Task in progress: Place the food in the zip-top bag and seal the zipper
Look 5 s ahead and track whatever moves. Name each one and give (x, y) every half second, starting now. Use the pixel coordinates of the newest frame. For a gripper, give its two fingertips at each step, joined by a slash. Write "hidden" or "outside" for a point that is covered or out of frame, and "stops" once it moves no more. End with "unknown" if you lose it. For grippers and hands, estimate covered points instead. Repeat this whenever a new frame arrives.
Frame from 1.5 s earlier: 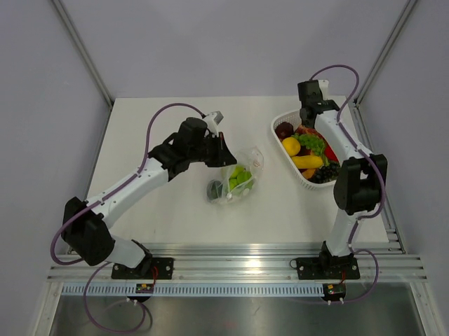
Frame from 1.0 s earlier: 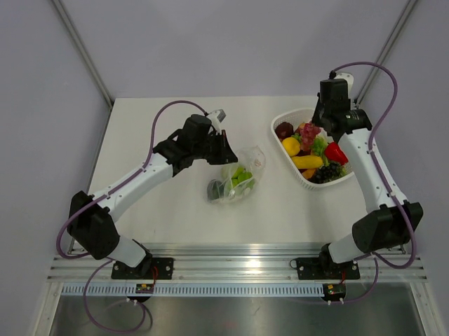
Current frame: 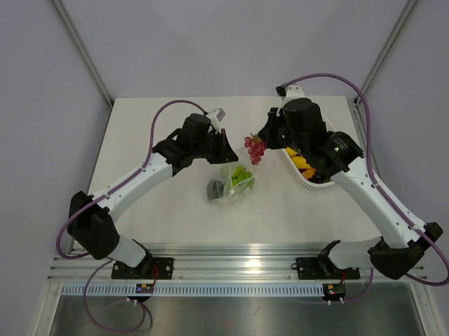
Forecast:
bunch of red grapes: (255, 148) (250, 158) (246, 167) (242, 172) (240, 175) (244, 174) (243, 174) stops
robot's right gripper: (260, 133)/(260, 133) (252, 141)/(252, 141) (252, 156)/(252, 156) (242, 162)/(242, 162) (239, 166)/(239, 166) (241, 165)/(254, 163) (307, 135)/(332, 144) (318, 138)/(330, 142) (316, 131)/(328, 132) (320, 136)/(330, 137) (318, 139)/(324, 139)

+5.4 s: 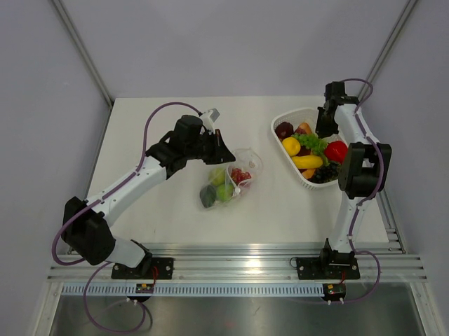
clear zip-top bag with white dots: (232, 178) (232, 178) (234, 178) (233, 178) (232, 178) (232, 180) (224, 186) (224, 184) (225, 182) (226, 175) (221, 168)
bunch of red grapes: (240, 176) (240, 176) (242, 177) (243, 178) (243, 180) (241, 185) (235, 190) (237, 188) (237, 187) (235, 180) (229, 171)
green lettuce leaf: (311, 144) (315, 140) (303, 135) (277, 150) (253, 168) (237, 176) (231, 182) (231, 182) (231, 180) (227, 174) (219, 167)
robot's left gripper: (235, 158)/(235, 158) (235, 158)/(235, 158) (238, 157)/(238, 157) (238, 156)/(238, 156) (238, 156)/(238, 156) (232, 158)/(232, 158) (230, 162)/(230, 162) (228, 159)/(228, 159) (228, 158)/(228, 158) (217, 152)/(217, 152) (206, 155)/(206, 155)
robot's right gripper: (320, 137)/(320, 137) (320, 130)/(320, 130) (316, 122)/(316, 122) (281, 139)/(281, 139) (252, 157)/(252, 157) (237, 164)/(237, 164) (226, 171)/(226, 171) (232, 167)/(251, 167) (244, 181)/(265, 186) (243, 157)/(243, 157) (243, 175)/(243, 175)

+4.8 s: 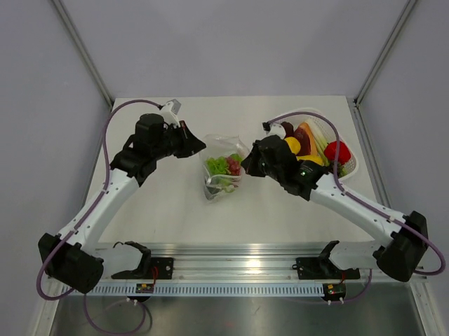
clear zip-top bag with white dots: (224, 165) (217, 172) (216, 175) (217, 175) (217, 175) (217, 175) (217, 175) (218, 175) (217, 176) (215, 177) (214, 178)
bunch of red grapes: (231, 169) (224, 174) (222, 176) (222, 176) (222, 176) (222, 176) (222, 176) (222, 176) (222, 176) (222, 177) (220, 180)
green lettuce leaf: (220, 166) (217, 170) (216, 172) (215, 172) (215, 172) (215, 173) (215, 173) (216, 173) (216, 173) (216, 174) (212, 175)
long yellow squash: (307, 162) (307, 162) (307, 162) (307, 162) (307, 162) (307, 162) (307, 162) (315, 157) (287, 145) (233, 155) (222, 173)
robot's left gripper: (205, 145)/(205, 145) (204, 153)/(204, 153) (204, 153)/(204, 153) (205, 153)/(205, 153) (205, 154)/(205, 154) stops
robot's right gripper: (243, 163)/(243, 163) (241, 166)/(247, 166) (292, 137)/(313, 146) (307, 152)/(322, 166) (302, 153)/(314, 166) (302, 152)/(315, 165) (300, 157)/(313, 169) (313, 153)/(320, 160) (283, 146)/(292, 150) (228, 157)/(239, 158) (215, 172)/(226, 171)

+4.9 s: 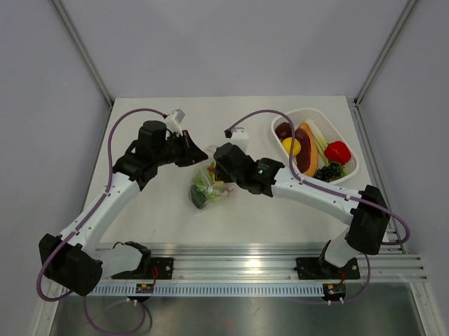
clear zip-top bag with white dots: (214, 178) (214, 178) (215, 178) (215, 178) (218, 177) (234, 178) (238, 177) stops
bunch of red grapes: (220, 180) (220, 182) (220, 179) (220, 178) (223, 178) (239, 176) (243, 176) stops
green lettuce leaf: (213, 175) (211, 177) (214, 177) (215, 177) (218, 177) (233, 177) (237, 176) stops
long yellow squash: (222, 171) (222, 181) (228, 186) (231, 187) (231, 187) (243, 189) (248, 187) stops
robot's left gripper: (207, 156)/(207, 156) (207, 156)/(207, 156) (208, 156)/(208, 156) (208, 157)/(208, 157) (209, 158)/(209, 158) (227, 151)/(237, 154) (199, 175)/(212, 185) (193, 182)/(210, 190) (203, 187)/(218, 200) (209, 185)/(221, 197) (218, 184)/(225, 193)
robot's right gripper: (217, 170)/(228, 170) (214, 181)/(228, 180) (231, 172)/(253, 171) (240, 171)/(256, 170) (243, 169)/(243, 169) (259, 177)/(259, 177) (264, 173)/(264, 173) (260, 163)/(261, 163) stops

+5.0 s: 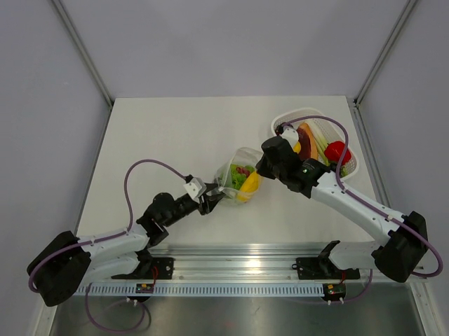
clear zip-top bag with white dots: (238, 176) (237, 175) (235, 173) (232, 175) (230, 174) stops
green lettuce leaf: (239, 176) (237, 175) (231, 174) (228, 175) (227, 173) (220, 173) stops
long yellow squash: (249, 186) (248, 186) (243, 185) (239, 187) (238, 186) (235, 181) stops
robot's left gripper: (219, 185)/(225, 193) (222, 188)/(222, 188) (219, 183)/(219, 183) (213, 187)/(213, 187) (214, 181)/(214, 181) (207, 169)/(207, 169) (206, 168)/(206, 168) (206, 168)/(206, 168) (203, 164)/(214, 177) (213, 162)/(220, 173) (211, 164)/(217, 174)
robot's right gripper: (258, 165)/(259, 166) (258, 165)/(259, 166) (257, 166)/(258, 166) (256, 166)/(258, 166) (240, 157)/(254, 154) (226, 175)/(230, 160) (215, 172)/(214, 157) (209, 172)/(208, 164) (208, 167)/(208, 167) (209, 167)/(209, 167) (212, 167)/(212, 167)

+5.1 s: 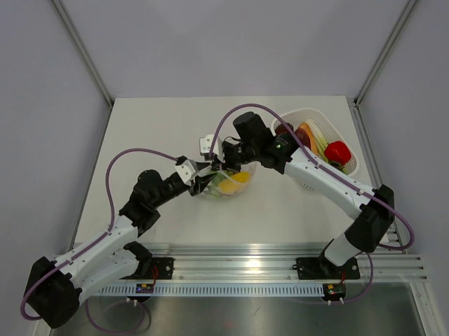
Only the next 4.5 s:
clear zip-top bag with white dots: (227, 172) (226, 173) (225, 176) (217, 170) (218, 171) (223, 174) (221, 160) (227, 144) (233, 140) (234, 139)
bunch of red grapes: hidden hidden (228, 185) (218, 182) (220, 184) (229, 183) (231, 164) (235, 150) (240, 148) (240, 148)
green lettuce leaf: (222, 174) (221, 175) (220, 171) (214, 162) (217, 163) (223, 167) (218, 151) (223, 136) (230, 131) (231, 130)
long yellow squash: (234, 182) (234, 182) (232, 180) (222, 171) (225, 173) (230, 178) (231, 154) (233, 141) (237, 139) (237, 139)
robot's left gripper: (211, 164)/(217, 173) (214, 169)/(214, 169) (203, 160)/(203, 160) (186, 141)/(186, 141) (184, 140)/(184, 140) (183, 134)/(183, 134) (181, 97)/(181, 97) (154, 98)/(163, 100) (150, 138)/(175, 138) (153, 174)/(176, 168)
robot's right gripper: (212, 167)/(212, 167) (214, 166)/(214, 166) (222, 162)/(222, 162) (237, 157)/(237, 157) (258, 169)/(258, 169) (266, 174)/(266, 174) (239, 123)/(239, 123) (227, 111)/(244, 99) (267, 132)/(294, 130) (296, 166)/(323, 173)

